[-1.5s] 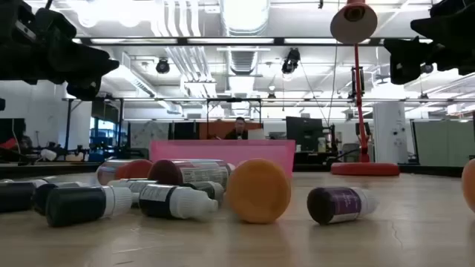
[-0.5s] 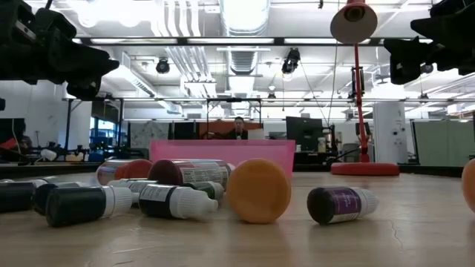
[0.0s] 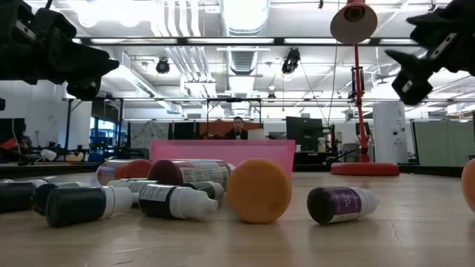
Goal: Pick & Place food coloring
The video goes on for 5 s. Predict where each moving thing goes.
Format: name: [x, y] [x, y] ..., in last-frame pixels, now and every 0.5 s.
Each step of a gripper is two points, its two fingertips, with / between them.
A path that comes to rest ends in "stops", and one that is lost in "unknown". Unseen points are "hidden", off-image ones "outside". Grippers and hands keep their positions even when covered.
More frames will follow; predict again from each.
yellow food coloring bottle: [473, 185] [473, 185] [473, 185] [473, 185] [473, 185] [467, 181] [451, 169] [335, 76] [471, 117] hidden hidden
robot's right gripper: [405, 25]/[386, 54] [371, 34]/[367, 61] [397, 92]/[404, 117] outside outside outside outside [372, 53]/[385, 67] outside outside outside

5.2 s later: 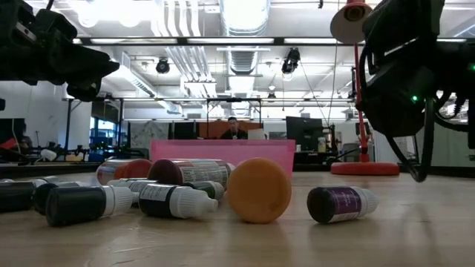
yellow food coloring bottle: [258, 189] [258, 189] [258, 189] [258, 189] [258, 189] [259, 189] [261, 174] [301, 129] [352, 117] [346, 139] [338, 151]
small purple dropper bottle: [341, 205] [341, 205] [341, 205] [341, 205] [341, 205] [341, 205] [345, 204] [352, 204] stops
robot's right gripper: outside outside [327, 94]/[315, 88] [251, 68]/[274, 88] [259, 147]/[295, 157] [237, 182]/[278, 191] [250, 190]/[278, 196] [282, 81]/[295, 85] [356, 105]/[369, 104] [331, 120]/[343, 120] [323, 133]/[337, 129]

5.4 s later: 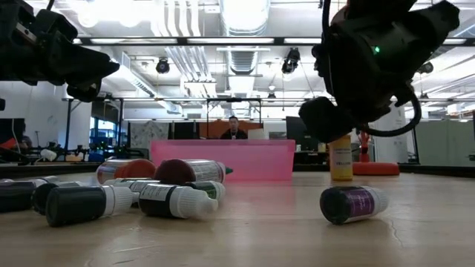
yellow food coloring bottle: [341, 151] [347, 151] [352, 151] stops
robot's left gripper: [116, 75]/[112, 70] [116, 75]/[112, 70] [116, 75]/[112, 70] [116, 75]/[112, 70] [115, 31]/[111, 20] [124, 48]/[123, 39] [125, 16]/[123, 7] [84, 56]/[77, 52] [88, 112]/[62, 113] [124, 139]/[91, 147] [119, 170]/[91, 177]
robot's right gripper: [326, 139]/[345, 130] [345, 126]/[368, 115] [364, 110]/[382, 102] [304, 48]/[285, 45] outside outside outside/[282, 11] [292, 9]/[290, 21] [298, 18]/[294, 28] [297, 24]/[292, 32] [295, 25]/[291, 33]

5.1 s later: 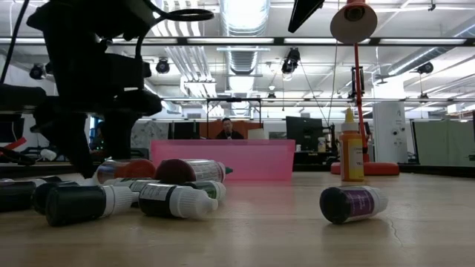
orange-red food coloring bottle: [125, 174] [107, 168] [4, 136] hidden hidden hidden hidden hidden hidden hidden hidden
green food coloring bottle: [191, 171] [191, 171] [191, 171] [191, 171] [191, 171] [191, 171] [191, 171] [191, 171] [192, 171] [189, 171] [167, 171]
robot's left gripper: [120, 170]/[95, 176] [96, 168]/[83, 171] outside outside outside outside outside [169, 142]/[174, 144] [192, 142]/[200, 142] [191, 159]/[199, 159] [170, 171]/[177, 173]
robot's right gripper: [295, 25]/[291, 33] [299, 36]/[294, 43] [285, 40]/[285, 46] [290, 49]/[291, 54] [289, 50]/[291, 55] [289, 50]/[291, 55] [296, 52]/[296, 57] [306, 56]/[306, 60] [323, 58]/[324, 62] [318, 57]/[320, 61] [313, 57]/[315, 61]

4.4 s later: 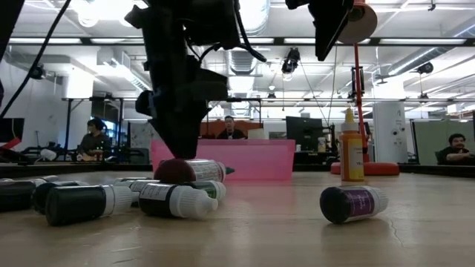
green food coloring bottle: [193, 171] [171, 171] [149, 171] [108, 171] [105, 171] [115, 171] [121, 171] [121, 171] [122, 171] [120, 162] [104, 137]
robot's left gripper: [184, 159]/[191, 159] [174, 171]/[181, 173] [148, 171]/[152, 176] [98, 167]/[101, 174] [96, 162]/[97, 169] [112, 164]/[111, 169] [119, 162]/[116, 171] [142, 166]/[144, 175] [136, 179]/[139, 187] [139, 158]/[144, 161] [119, 145]/[129, 143]
robot's right gripper: [319, 58]/[321, 61] [314, 57]/[317, 61] [311, 56]/[314, 60] [308, 55]/[311, 60] [303, 54]/[306, 59] [298, 53]/[302, 58] [296, 52]/[301, 58] [294, 51]/[298, 57] stops

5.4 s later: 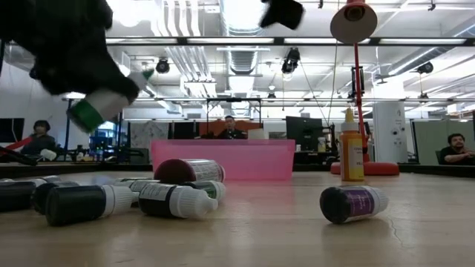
green food coloring bottle: [109, 102] [143, 66] [179, 47] [190, 45] [191, 47] [192, 51] [192, 55] [226, 92] [252, 131] [266, 146] [274, 147]
robot's left gripper: [131, 96]/[135, 89] [158, 61]/[160, 55] [192, 44]/[196, 37] [205, 40]/[208, 32] [205, 42]/[208, 34] [204, 45]/[207, 37] [200, 53]/[207, 40] [173, 88]/[180, 76] [167, 90]/[174, 74] [151, 102]/[160, 88] [150, 101]/[159, 87]
robot's right gripper: [263, 4]/[261, 26] outside/[214, 12] [208, 8]/[203, 23] [207, 18]/[203, 31] [207, 28]/[205, 40] [207, 31]/[206, 37] [207, 34]/[207, 40] [230, 70]/[232, 72] [261, 111]/[264, 111] [272, 140]/[275, 138] [277, 139]/[281, 139]

